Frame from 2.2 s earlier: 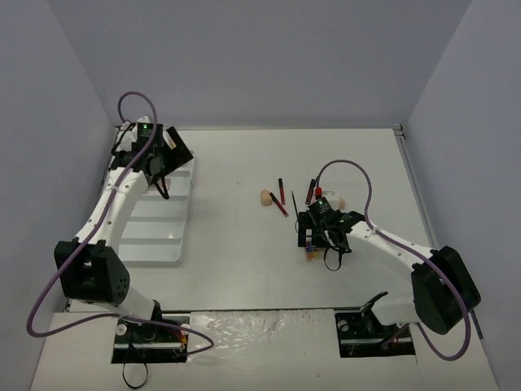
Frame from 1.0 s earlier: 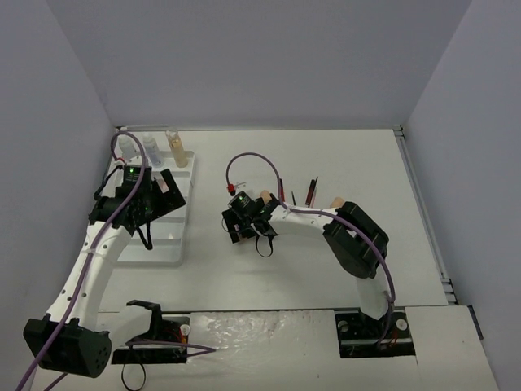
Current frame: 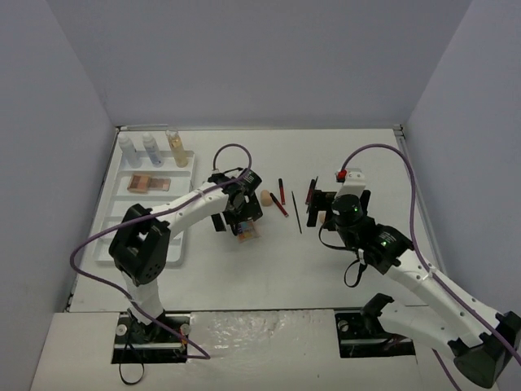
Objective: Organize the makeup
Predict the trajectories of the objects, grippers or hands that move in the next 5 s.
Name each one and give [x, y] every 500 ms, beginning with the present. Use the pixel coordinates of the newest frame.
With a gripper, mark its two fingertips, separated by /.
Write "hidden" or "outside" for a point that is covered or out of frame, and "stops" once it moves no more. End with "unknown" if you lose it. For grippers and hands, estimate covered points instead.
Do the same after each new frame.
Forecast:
colorful eyeshadow palette: [247, 231] [232, 217] [216, 203] [191, 187] [165, 179] [160, 181] [160, 180] [160, 180] [159, 180] [158, 184] [160, 185]
robot's left gripper: [225, 229]/[253, 220] [234, 237]/[258, 228] [229, 229]/[247, 219] [181, 197]/[191, 179] [163, 186]/[167, 168] [158, 189]/[162, 165] [153, 190]/[160, 167] [155, 166]/[158, 161] [158, 165]/[161, 160] [161, 165]/[164, 160] [152, 161]/[160, 151]

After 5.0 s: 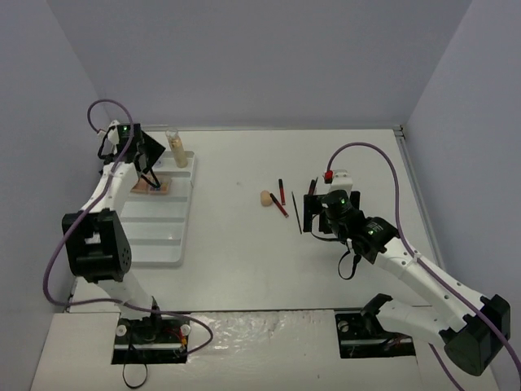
beige makeup sponge: hidden [327, 220] [325, 219] [305, 211] [285, 203] [277, 202] [271, 202] [254, 200] [205, 187] hidden [128, 200]
robot's left gripper: [152, 161]/[160, 151] [133, 195]/[160, 180] [150, 205]/[179, 196] [162, 209]/[191, 201] [208, 198]/[235, 193] [245, 200]/[265, 200] [251, 202]/[266, 202] [261, 200]/[263, 200] [221, 190]/[223, 190] [145, 192]/[147, 191] [126, 198]/[128, 197]
robot's right gripper: [307, 217]/[339, 215] [321, 218]/[347, 222] [319, 215]/[336, 220] [327, 219]/[329, 219] [289, 202]/[291, 202] [270, 205]/[272, 204] [267, 204]/[269, 203] [264, 203]/[270, 201] [265, 208]/[289, 202] [294, 205]/[321, 202] [301, 209]/[330, 206]

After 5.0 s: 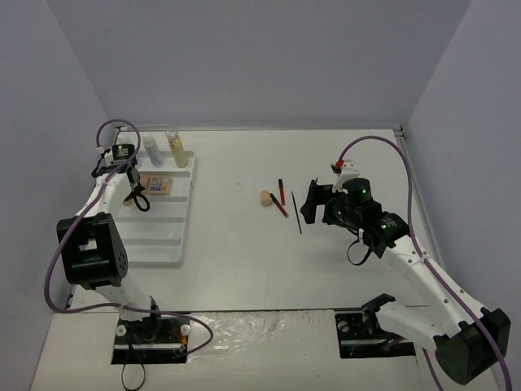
beige makeup sponge: hidden hidden hidden hidden hidden hidden [273, 191] [260, 198] [259, 199] [255, 199] [197, 196]
robot's left gripper: [126, 198]/[128, 197] [121, 205]/[130, 202] [117, 201]/[136, 192] [129, 198]/[157, 184] [143, 210]/[174, 199] [162, 212]/[191, 204] [204, 201]/[230, 195] [238, 197]/[259, 192] [253, 194]/[260, 192] [255, 194]/[257, 193] [181, 184]/[183, 182]
robot's right gripper: [302, 209]/[330, 206] [306, 210]/[335, 207] [312, 208]/[342, 209] [320, 206]/[342, 212] [329, 206]/[343, 212] [329, 203]/[331, 204] [270, 196]/[272, 195] [258, 206]/[259, 204] [256, 206]/[258, 204] [251, 210]/[262, 199] [258, 214]/[281, 197]

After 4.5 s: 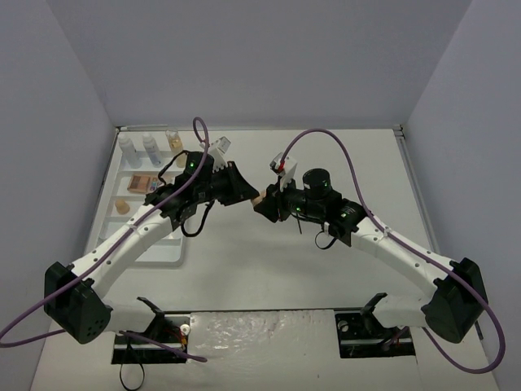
beige makeup sponge: [259, 199] [200, 197] [149, 195] [144, 201] [141, 203] hidden [141, 203] [141, 203] [141, 203] [141, 203] hidden
beige makeup sponge: hidden hidden [266, 198] [266, 198] [266, 198] [266, 198] [266, 198] [269, 200] [271, 203] [233, 202] [175, 199]
robot's left gripper: [256, 194]/[258, 193] [204, 184]/[205, 183] [143, 192]/[144, 190] [135, 199]/[138, 194] [129, 204]/[137, 189] [187, 177]/[206, 164] [246, 186]/[265, 180] [257, 198]/[271, 193] [269, 201]/[273, 200] [245, 194]/[248, 193] [165, 198]/[168, 195]
robot's right gripper: [255, 207]/[259, 202] [253, 214]/[275, 196] [270, 216]/[294, 200] [274, 216]/[299, 201] [276, 217]/[302, 202] [287, 215]/[314, 202] [298, 214]/[328, 204] [302, 216]/[332, 206] [302, 218]/[332, 209] stops

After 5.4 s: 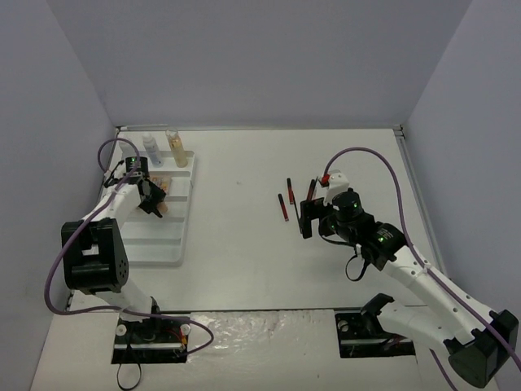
red lip gloss with black cap: [283, 207] [283, 207] [283, 207] [283, 207] [262, 207] [227, 211] [221, 211] [213, 211] [164, 218] [140, 231] [139, 224]
robot's left gripper: [156, 206]/[161, 201] [152, 210]/[166, 194] [133, 197]/[160, 180] [137, 220]/[166, 206] [161, 218]/[186, 205] [205, 204]/[225, 193] [220, 204]/[227, 199] [220, 201]/[223, 198] [150, 211]/[152, 207] [134, 231]/[135, 227] [130, 234]/[131, 226]
robot's right gripper: [300, 221]/[330, 212] [296, 224]/[326, 217] [287, 214]/[305, 211] [283, 214]/[292, 212] [273, 218]/[276, 217] [226, 222]/[229, 220] [224, 214]/[227, 212] [218, 216]/[235, 205] [261, 205]/[289, 195] [279, 209]/[309, 199] [281, 211]/[311, 202]

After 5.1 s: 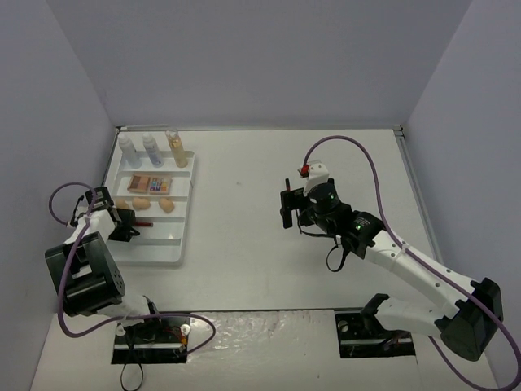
red lip gloss with black cap: [288, 191] [288, 191] [288, 191] [288, 191] [282, 195] [256, 217] [229, 215] [227, 216] [226, 213] [214, 209] [166, 213]
robot's left gripper: [130, 234]/[132, 222] [113, 221]/[126, 193] [128, 232]/[152, 212] [137, 236]/[164, 220] [145, 234]/[171, 219] [176, 222]/[198, 206] [205, 204]/[220, 192] [216, 200]/[224, 194] [222, 199]/[225, 196] [203, 195]/[205, 192] [141, 214]/[142, 210]
robot's right gripper: [282, 211]/[312, 202] [279, 206]/[307, 201] [286, 192]/[294, 191] [285, 185]/[290, 185] [280, 189]/[284, 189] [243, 215]/[247, 213] [221, 212]/[224, 209] [220, 209]/[223, 207] [222, 206]/[226, 204] [228, 208]/[254, 195] [274, 202]/[303, 194]

